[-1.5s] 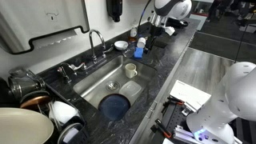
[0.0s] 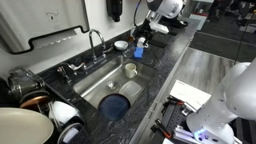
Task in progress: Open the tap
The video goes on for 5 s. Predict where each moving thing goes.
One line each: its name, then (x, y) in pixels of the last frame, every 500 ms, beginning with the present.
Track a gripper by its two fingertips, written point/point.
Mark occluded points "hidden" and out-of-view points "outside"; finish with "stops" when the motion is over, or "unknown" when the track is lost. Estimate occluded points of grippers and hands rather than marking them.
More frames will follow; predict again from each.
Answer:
black robot gripper: (136, 46)/(143, 49) (132, 45)/(139, 48) (128, 44)/(135, 47) (126, 42)/(133, 45) (124, 42)/(131, 43) (120, 43)/(127, 44) (116, 45)/(124, 46) (114, 47)/(121, 48) (112, 48)/(120, 50) (113, 49)/(122, 51) (117, 49)/(126, 52)

